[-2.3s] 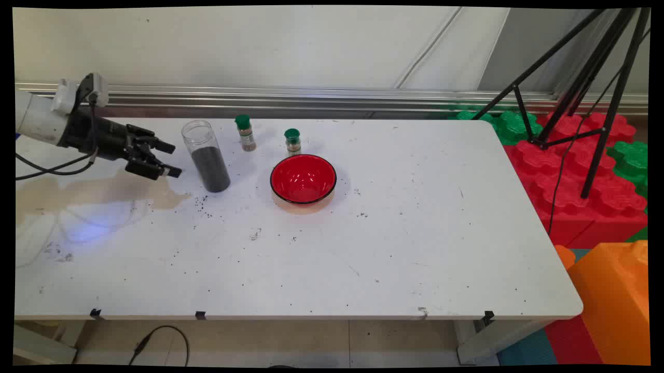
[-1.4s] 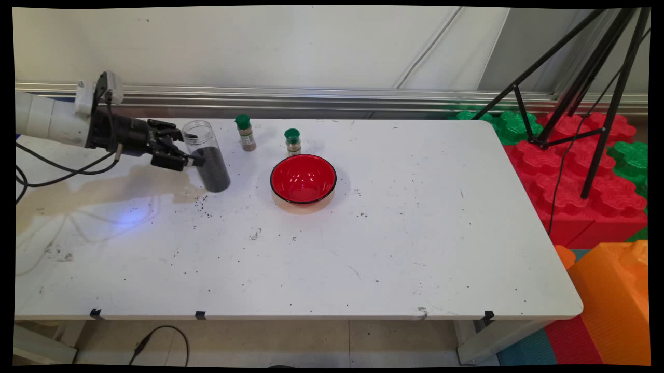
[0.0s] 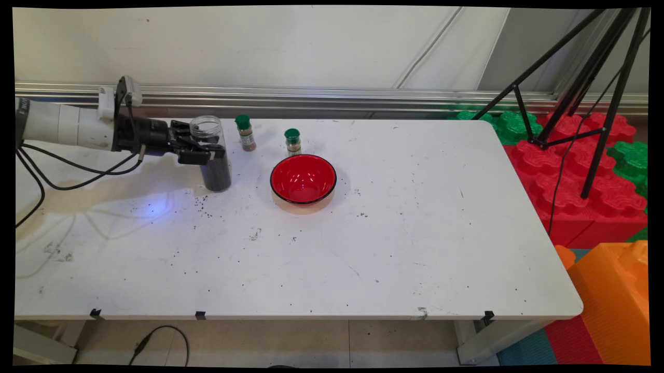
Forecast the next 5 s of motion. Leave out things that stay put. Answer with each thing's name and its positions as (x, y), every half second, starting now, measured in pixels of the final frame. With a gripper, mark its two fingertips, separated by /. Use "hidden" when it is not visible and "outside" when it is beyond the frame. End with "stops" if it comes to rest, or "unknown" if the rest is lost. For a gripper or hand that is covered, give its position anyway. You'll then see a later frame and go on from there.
clear jar of black seeds: (211, 154) (216, 153) (220, 145) (228, 130) (239, 114) (250, 99) (258, 98) (264, 101) (268, 103) (272, 105) (275, 106)
black two-finger gripper: (224, 153)/(217, 136) (228, 152)/(221, 135) (233, 144)/(225, 127) (241, 131)/(234, 114) (252, 118)/(245, 101) (262, 104)/(256, 88) (268, 105)/(263, 84) (273, 109)/(270, 86) (277, 114)/(276, 90) (280, 117)/(280, 93) (283, 118)/(284, 94)

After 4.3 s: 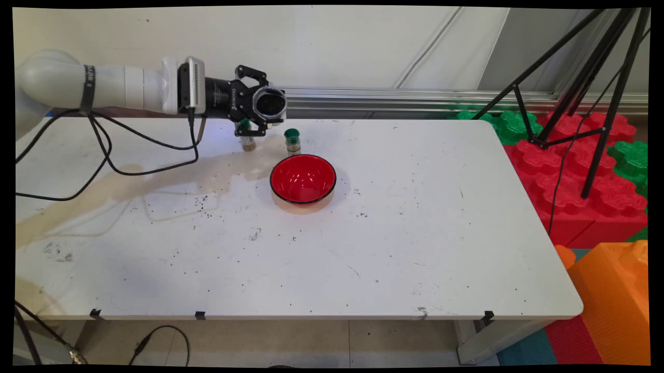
clear jar of black seeds: (271, 105) (274, 106) (277, 106) (280, 107) (284, 108) (288, 109) (296, 110) (303, 111) (307, 112) stops
black two-finger gripper: (279, 117)/(279, 92) (282, 118)/(283, 94) (285, 119)/(287, 95) (289, 119)/(291, 96) (293, 120)/(295, 98) (296, 120)/(300, 99) (304, 120)/(308, 103) (311, 120)/(317, 106) (316, 120)/(322, 109) stops

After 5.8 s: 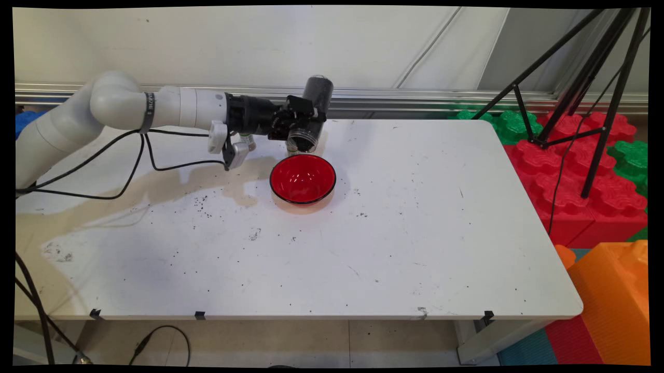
clear jar of black seeds: (310, 114) (311, 114) (311, 114) (311, 114) (311, 114) (311, 114) (311, 114) (312, 111) (312, 106) (313, 101) (313, 100)
black two-finger gripper: (319, 120)/(325, 116) (319, 119)/(326, 117) (319, 119)/(326, 118) (319, 118)/(326, 119) (319, 118)/(326, 120) (319, 118)/(326, 120) (319, 119)/(326, 118) (320, 119)/(327, 113) (322, 117)/(328, 104) (323, 115)/(326, 95) (323, 113)/(325, 90)

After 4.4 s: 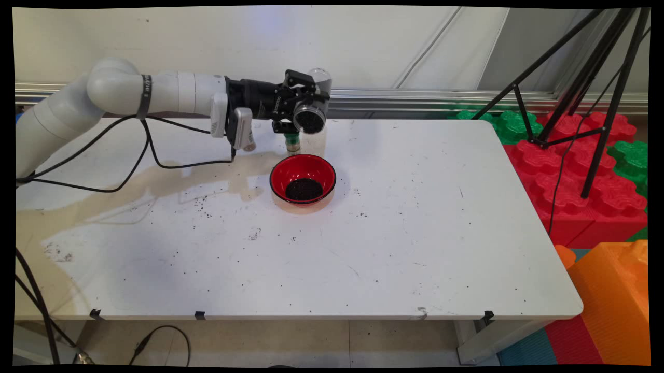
clear jar of black seeds: (313, 102) (313, 101) (314, 98) (316, 95) (318, 90) (318, 86) (310, 90) (293, 99) (277, 108) (260, 121) (248, 135)
black two-finger gripper: (323, 115)/(327, 96) (323, 113)/(325, 91) (323, 111)/(324, 87) (325, 106)/(324, 81) (329, 99)/(325, 76) (330, 92)/(323, 73) (322, 93)/(315, 75) (306, 102)/(299, 83) (289, 110)/(283, 92) (272, 123)/(268, 105) (259, 137)/(255, 118)

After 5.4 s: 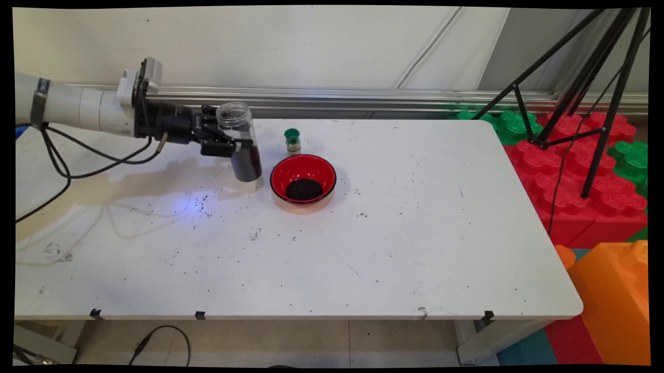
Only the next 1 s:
clear jar of black seeds: (241, 143) (235, 153) (232, 160)
black two-finger gripper: (252, 144)/(248, 125) (246, 154)/(242, 135) (238, 166)/(233, 140)

